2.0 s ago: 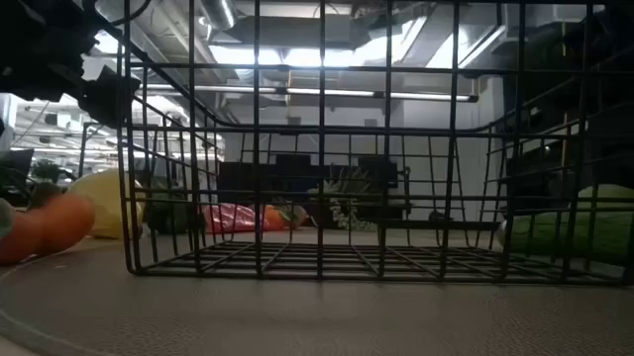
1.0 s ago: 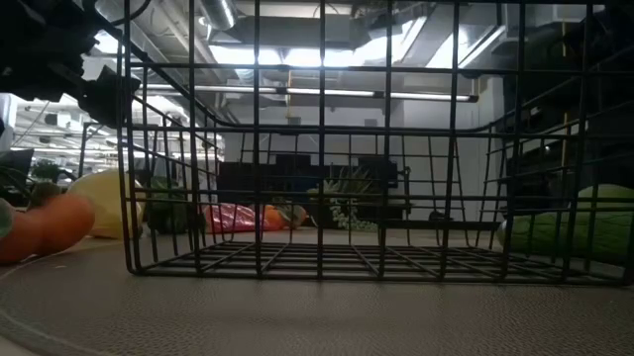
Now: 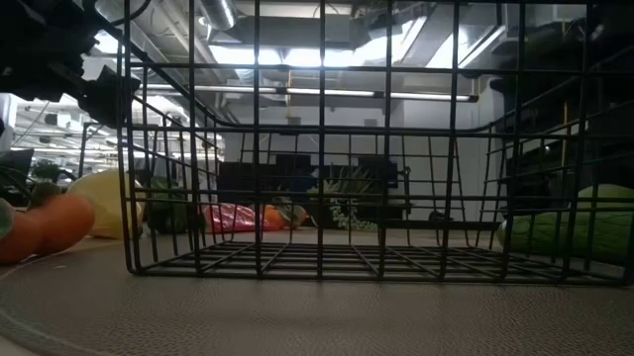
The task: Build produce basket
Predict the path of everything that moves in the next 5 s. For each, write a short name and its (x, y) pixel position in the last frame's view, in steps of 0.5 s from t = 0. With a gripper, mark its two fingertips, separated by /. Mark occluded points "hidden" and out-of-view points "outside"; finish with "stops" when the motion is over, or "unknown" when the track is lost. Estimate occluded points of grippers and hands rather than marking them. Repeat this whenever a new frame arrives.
robot's left gripper: (135, 82)/(86, 45) (136, 82)/(86, 45) (168, 41)/(146, 2) (169, 40)/(154, 3) (170, 57)/(165, 26) (171, 51)/(160, 12) outside outside (231, 62)/(249, 44) (169, 127)/(197, 123) (155, 175)/(187, 174)
robot's right gripper: (493, 76)/(488, 89) (498, 49)/(491, 70) (520, 6)/(509, 27) (513, 30)/(507, 49) (518, 9)/(508, 29) outside/(512, 18) outside (486, 17)/(488, 32) (469, 54)/(475, 66) (461, 53)/(467, 65) (460, 54)/(466, 66)

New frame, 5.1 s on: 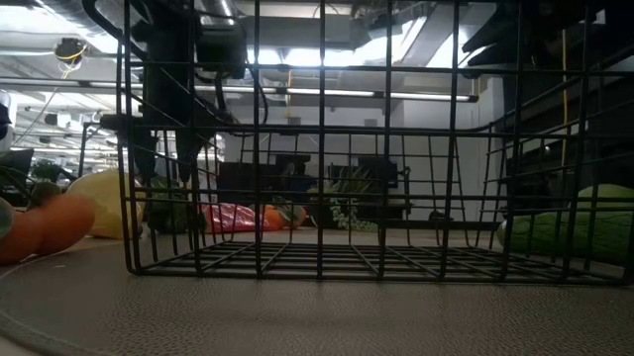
dark grape bunch with green leaf: (173, 208) (173, 208) (174, 208) (174, 203) (191, 164) (238, 80) (275, 14) hidden (322, 0) stops
robot's left gripper: (155, 181)/(187, 180) (162, 207)/(196, 207) (161, 210)/(193, 210) (169, 208)/(179, 209) (199, 161)/(204, 161) (260, 74)/(263, 71) outside outside outside outside outside

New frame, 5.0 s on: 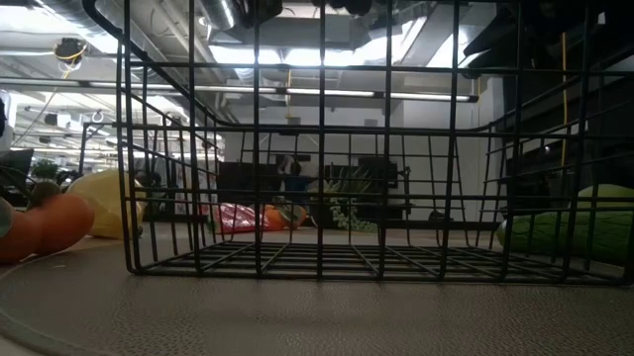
dark grape bunch with green leaf: (322, 0) (309, 8) (248, 206) stops
robot's left gripper: outside outside outside outside (307, 74)/(317, 59) (279, 134)/(292, 129) (272, 172)/(285, 169) (272, 186)/(286, 185) (278, 183)/(291, 181) (285, 191)/(299, 189) (284, 193)/(298, 191)

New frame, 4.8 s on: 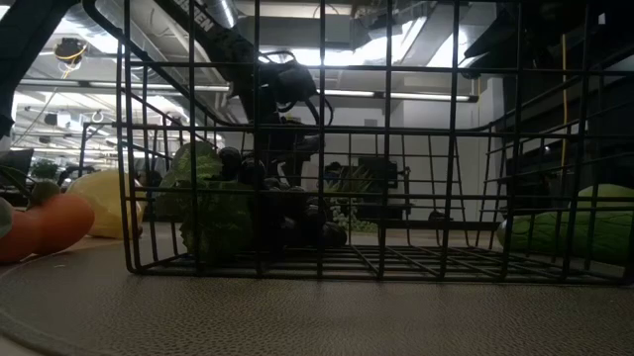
orange cluster with leaves: hidden hidden hidden hidden hidden hidden hidden (330, 119) (374, 27) (369, 3) (367, 0)
robot's left gripper: (286, 193)/(299, 191) (283, 195)/(296, 194) (287, 209)/(301, 208) (289, 210)/(303, 208) (290, 210)/(304, 208) (299, 211)/(300, 211) (315, 175)/(315, 175) (336, 98)/(336, 98) (363, 4)/(363, 4) outside outside

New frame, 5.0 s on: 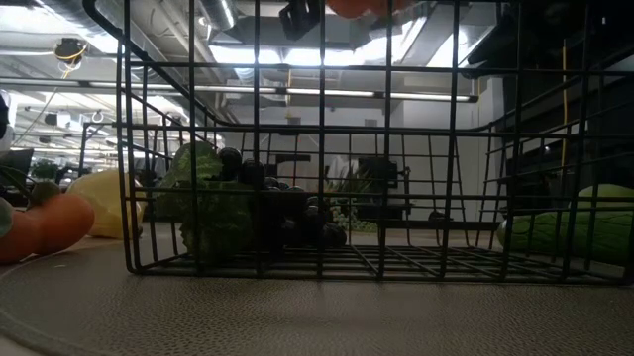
orange cluster with leaves: (367, 0) (371, 66) (376, 132) (381, 198) (383, 205) (384, 211) stops
robot's left gripper: outside outside outside outside outside (179, 36)/(182, 17) (136, 60)/(138, 51) (115, 72)/(117, 67) (117, 76)/(121, 74) (146, 108)/(154, 108) (122, 114)/(143, 122)

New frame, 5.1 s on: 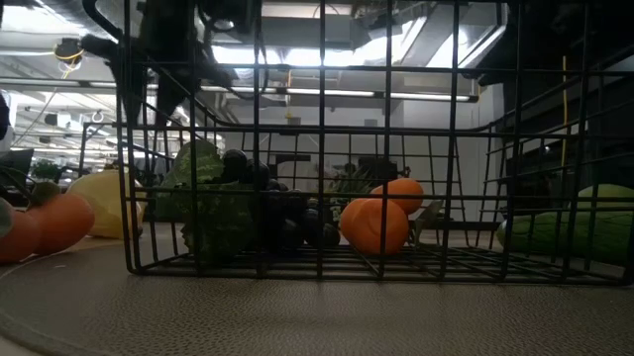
yellow pear: (106, 204) (106, 204) (106, 204) (120, 205) (124, 206) (106, 205) (79, 202) (52, 196) (55, 202) (66, 203) (56, 201)
robot's left gripper: (123, 121)/(145, 129) (33, 126)/(56, 141) (84, 179)/(113, 181) (101, 208)/(129, 207) (117, 205)/(143, 203) (131, 214)/(156, 211) (105, 231)/(131, 233) (138, 226)/(149, 227) (204, 183)/(213, 183) (301, 44)/(307, 37) outside

